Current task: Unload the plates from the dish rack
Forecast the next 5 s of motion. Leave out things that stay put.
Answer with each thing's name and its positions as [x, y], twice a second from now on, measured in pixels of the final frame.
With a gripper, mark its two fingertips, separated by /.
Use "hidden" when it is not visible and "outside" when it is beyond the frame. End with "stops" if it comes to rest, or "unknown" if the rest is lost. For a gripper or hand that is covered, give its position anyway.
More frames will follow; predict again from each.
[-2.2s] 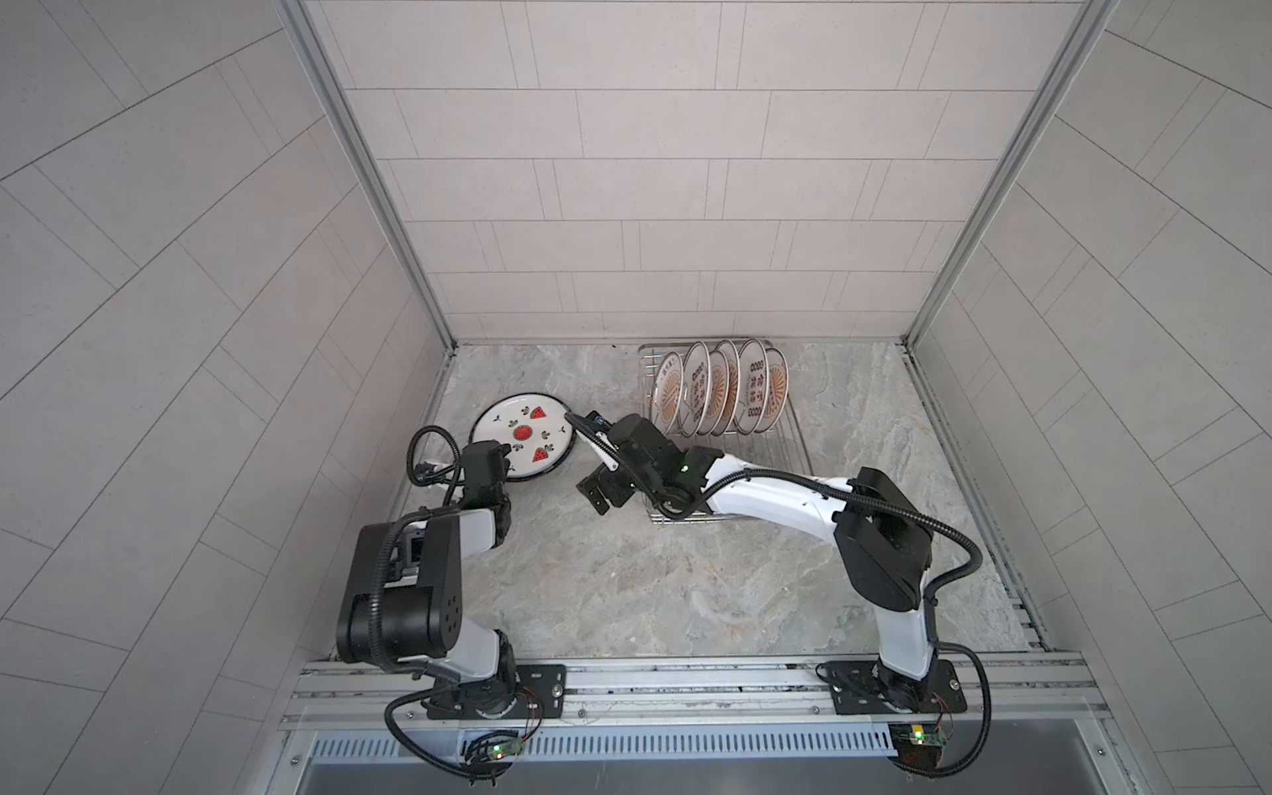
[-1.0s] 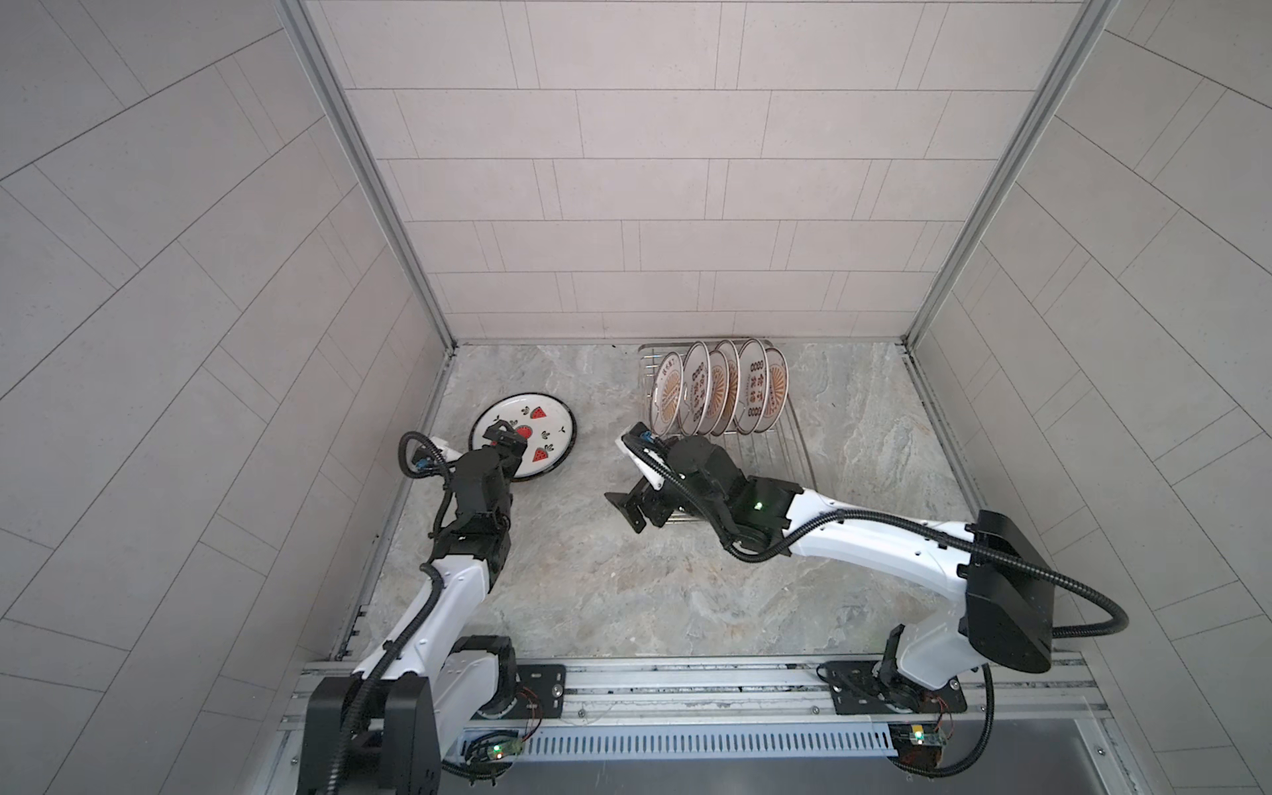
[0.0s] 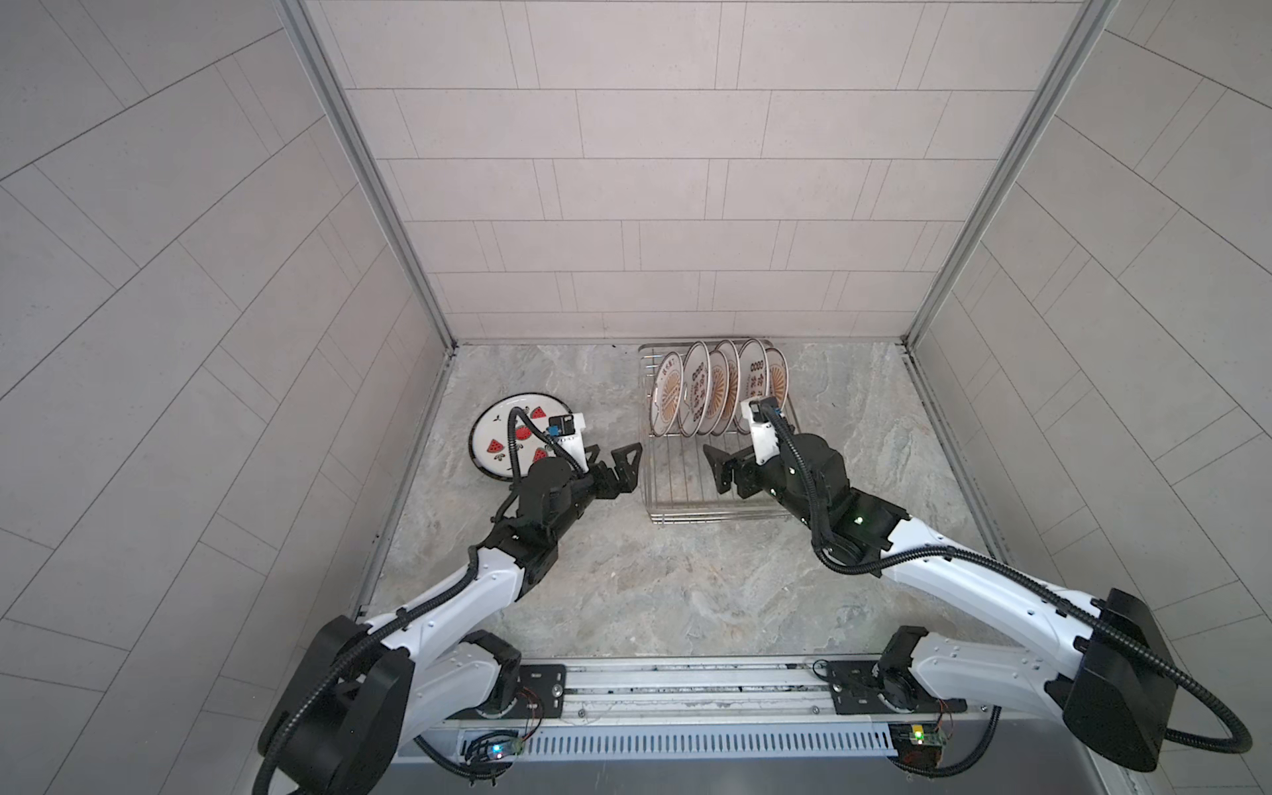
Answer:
left gripper: [638, 443]/[632, 483] [656, 459]/[642, 501] [660, 467]/[642, 511] [654, 463]/[638, 507] [648, 459]/[636, 505] [650, 461]/[636, 506] [648, 461]/[636, 507] stops
right gripper: [704, 445]/[721, 491] [737, 417]/[747, 459] [721, 390]/[727, 427] [706, 370]/[710, 403] [688, 370]/[694, 399] [683, 373]/[694, 390] [683, 377]/[695, 386] [687, 378]/[696, 384] [688, 376]/[696, 382] [690, 372]/[697, 378] [693, 367]/[699, 373]

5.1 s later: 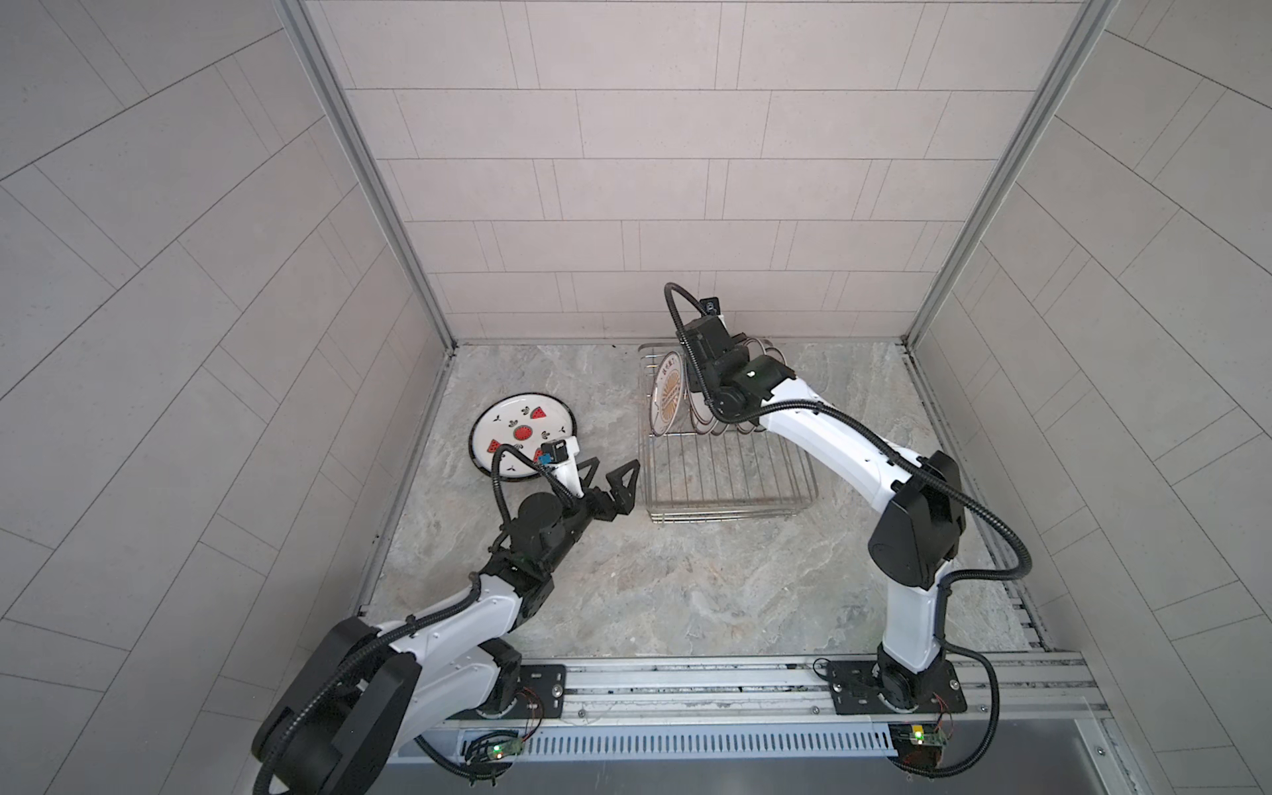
white plate with red characters: [702, 378] [718, 384] [722, 423] [706, 458] [697, 472] [695, 474] [689, 471] [677, 464] [663, 456] [644, 454] [602, 477]
left gripper: [638, 459]/[630, 507] [636, 463]/[628, 511] [641, 470]/[627, 519] [655, 480]/[637, 522] [665, 477]/[657, 494] [660, 478]/[655, 489] [653, 477]/[650, 485] [642, 472]/[640, 480] [629, 467]/[627, 476] [611, 469]/[610, 479] [574, 498]/[577, 508]
right gripper: [694, 366]/[700, 372] [708, 368]/[712, 378] [740, 403]/[744, 411] [725, 436]/[729, 442] [717, 446]/[720, 452] [712, 453]/[715, 459] [704, 459]/[715, 469] [711, 464]/[729, 487] [730, 468]/[753, 507] [734, 474]/[760, 525] [675, 490]/[703, 537]

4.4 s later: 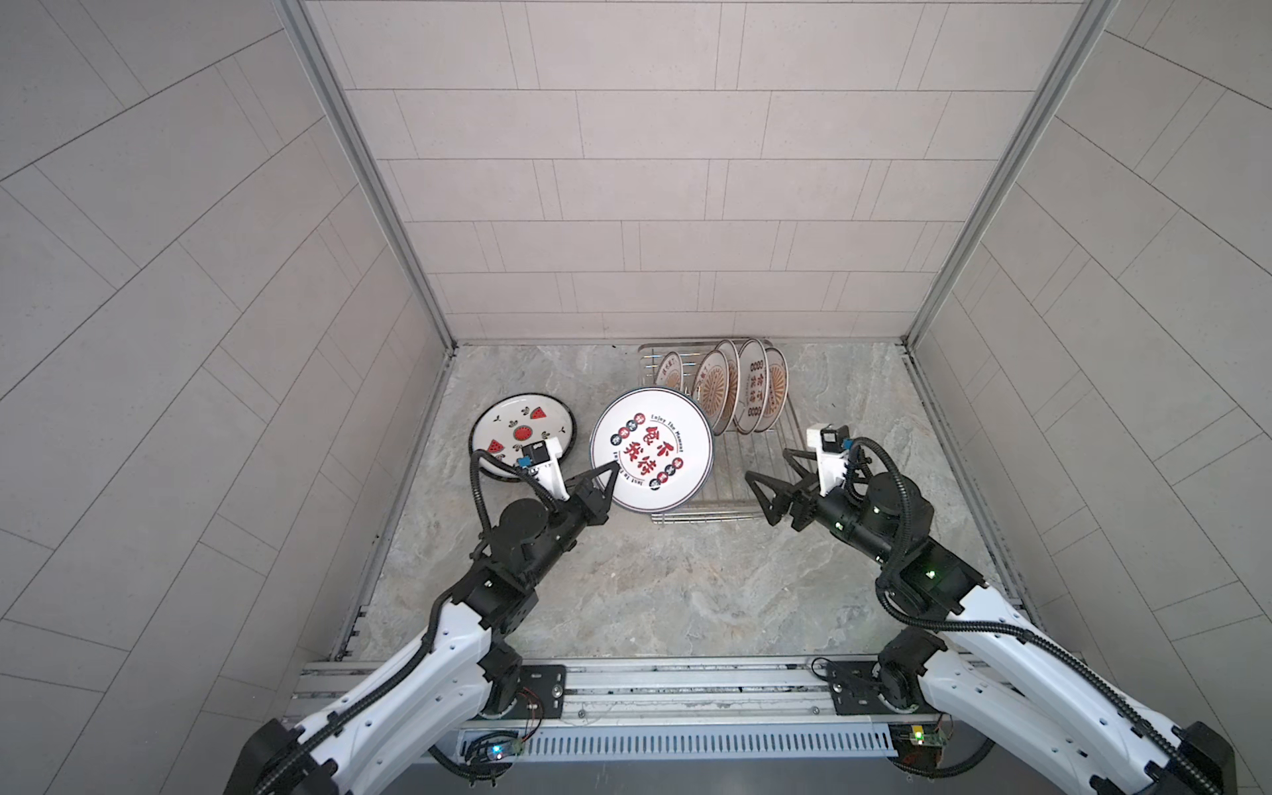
white plate with red characters: [652, 449] [610, 472] [568, 495] [569, 512] stops
left gripper: [618, 463]/[616, 473] [581, 492]/[583, 502] [545, 521]/[551, 531] [551, 531]/[557, 543] [554, 533]/[560, 545] [562, 527]/[568, 539] [560, 523]/[572, 537] [553, 525]/[564, 541] [546, 528]/[556, 546] [560, 498]/[572, 528] [603, 481]/[603, 521]
right gripper: [745, 471]/[771, 523] [687, 487]/[714, 535] [628, 503]/[658, 547] [608, 520]/[640, 558] [598, 519]/[632, 556] [596, 519]/[632, 558] [596, 519]/[632, 558] [598, 518]/[635, 559] [600, 517]/[637, 560] [627, 496]/[657, 545] [681, 454]/[697, 504]

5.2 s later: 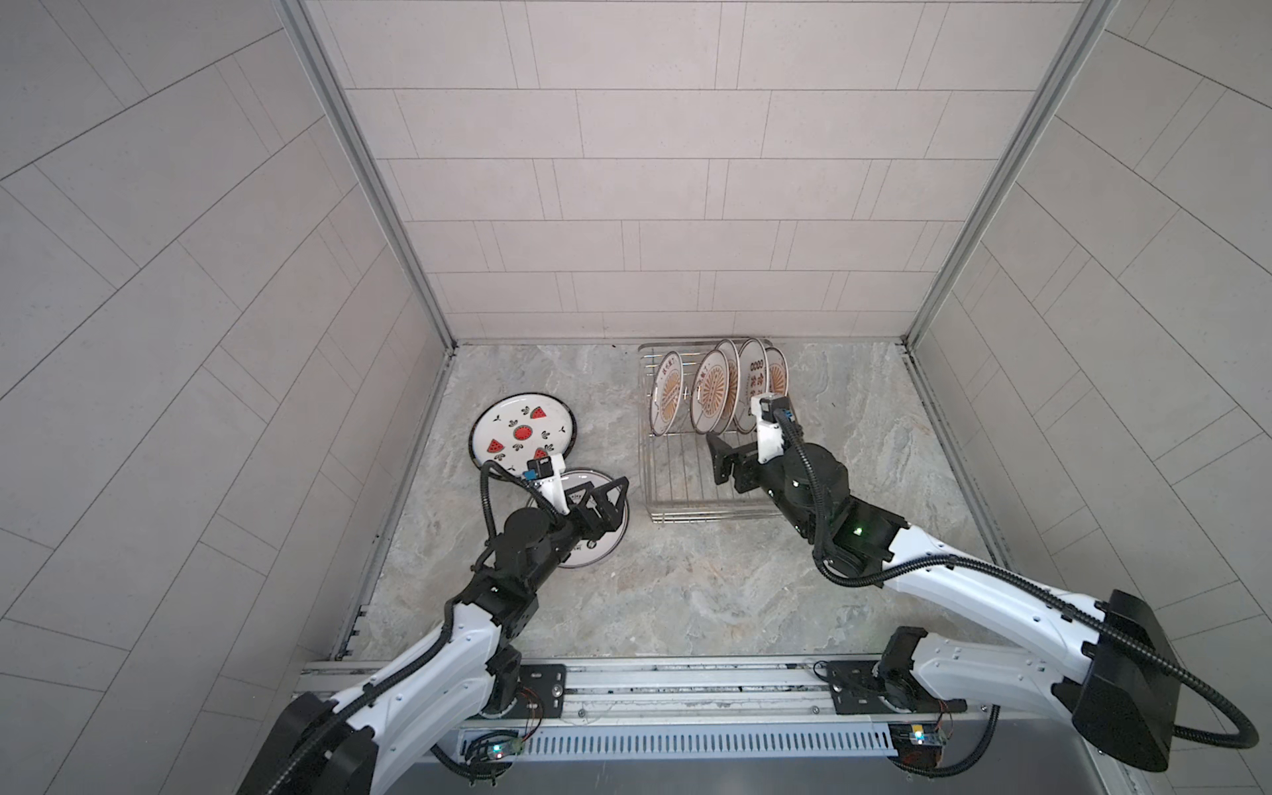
large plate with orange sunburst: [727, 388] [727, 388] [727, 388] [727, 388] [727, 388] [728, 387] [730, 385] [731, 384] [750, 379] [778, 396] [774, 423]
left gripper: [626, 479]/[618, 523] [649, 482]/[632, 528] [654, 479]/[634, 527] [654, 479]/[634, 527] [654, 479]/[634, 527] [652, 479]/[634, 527] [652, 478]/[634, 526] [652, 477]/[634, 525] [652, 477]/[634, 525] [659, 482]/[639, 530] [666, 485]/[642, 533]
right gripper: [708, 433]/[718, 483] [736, 394]/[741, 435] [732, 371]/[737, 405] [717, 363]/[726, 391] [717, 370]/[728, 386] [724, 373]/[732, 381] [724, 370]/[733, 378] [725, 368]/[733, 376] [741, 366]/[748, 374] [790, 384]/[794, 392] [802, 409]/[805, 417]

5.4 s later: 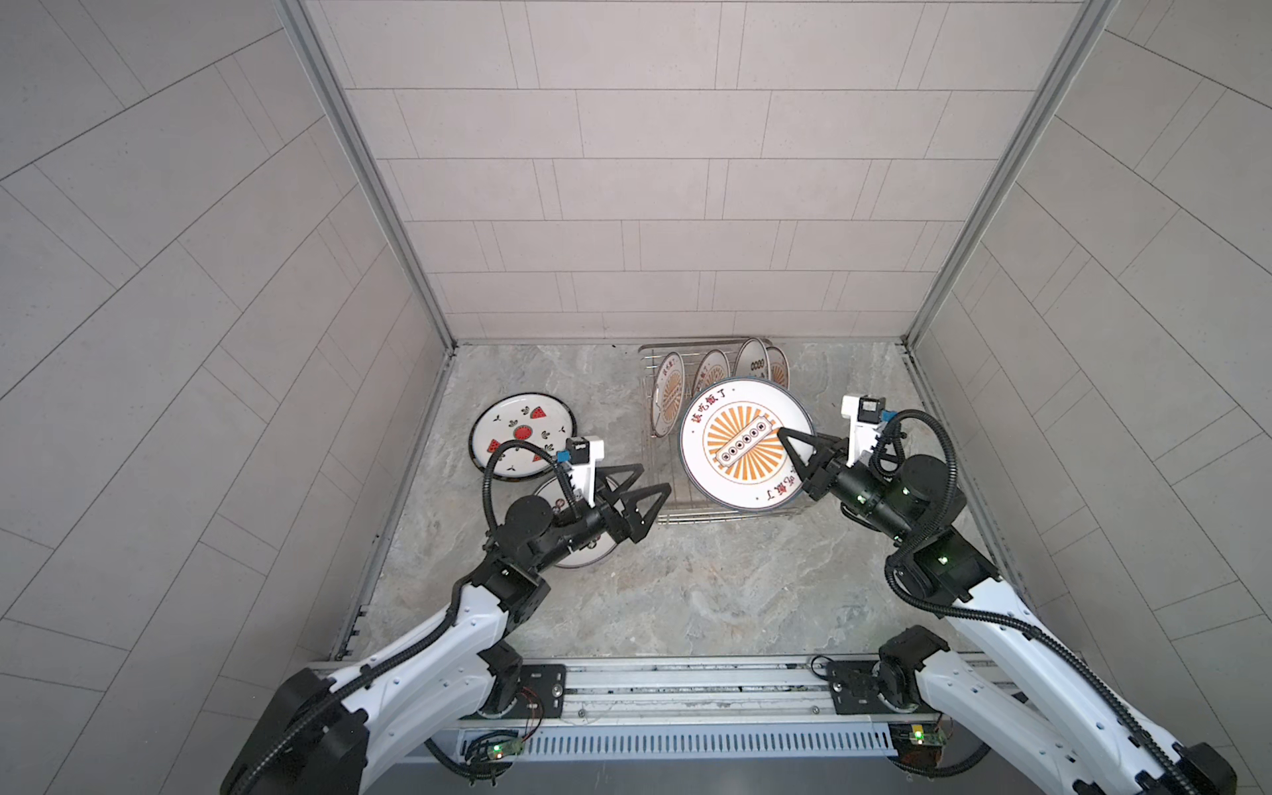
large plate with orange sunburst: [745, 445] [735, 458] [728, 466] [726, 467] [724, 467] [718, 466] [692, 458] [615, 445] [581, 462] [575, 500] [572, 521]
left gripper: [670, 485]/[642, 535] [681, 481]/[661, 515] [686, 478]/[678, 491] [684, 474]/[680, 483] [684, 473]/[680, 483] [678, 473]/[674, 483] [654, 471]/[651, 481] [584, 468]/[586, 479] [554, 489]/[557, 501] [550, 526]/[553, 538] [549, 547]/[551, 558]
right gripper: [777, 429]/[781, 437] [765, 439]/[769, 447] [756, 447]/[760, 454] [754, 447]/[758, 455] [748, 447]/[754, 458] [749, 449]/[769, 486] [749, 450]/[775, 502] [700, 472]/[735, 520] [659, 483]/[696, 524] [624, 487]/[657, 520] [606, 487]/[636, 517]

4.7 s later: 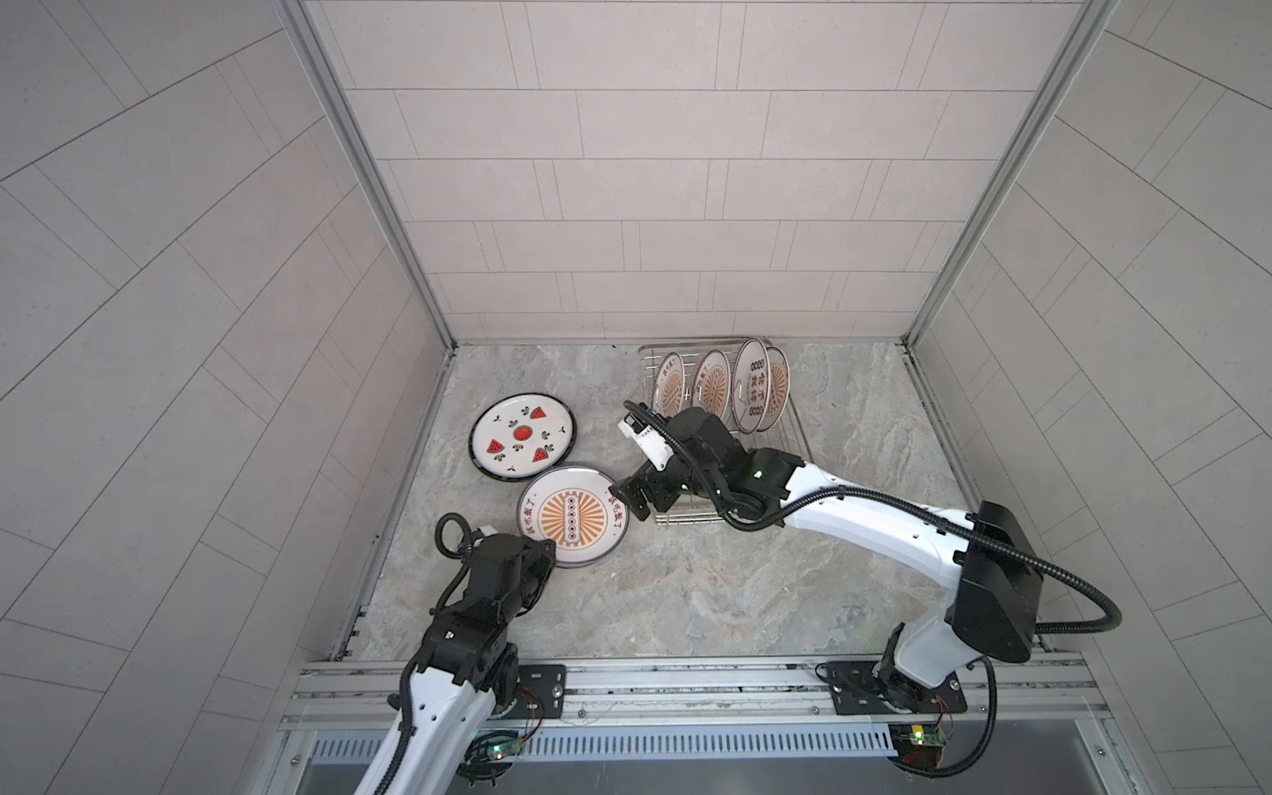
left gripper: [549, 541]/[551, 553] [549, 547]/[551, 558] [551, 545]/[553, 558] [547, 541]/[551, 558] [546, 541]/[554, 558] [543, 539]/[551, 558] [528, 505]/[546, 531] [567, 496]/[575, 530] [621, 494]/[612, 536] [674, 493]/[650, 543] [673, 489]/[650, 540]
right gripper: [610, 489]/[642, 519] [600, 492]/[630, 521] [592, 500]/[625, 528] [597, 504]/[629, 531] [601, 506]/[632, 532] [607, 508]/[638, 536] [632, 501]/[665, 538] [670, 470]/[695, 510] [710, 435]/[724, 475] [749, 399]/[753, 439] [745, 379]/[750, 413]

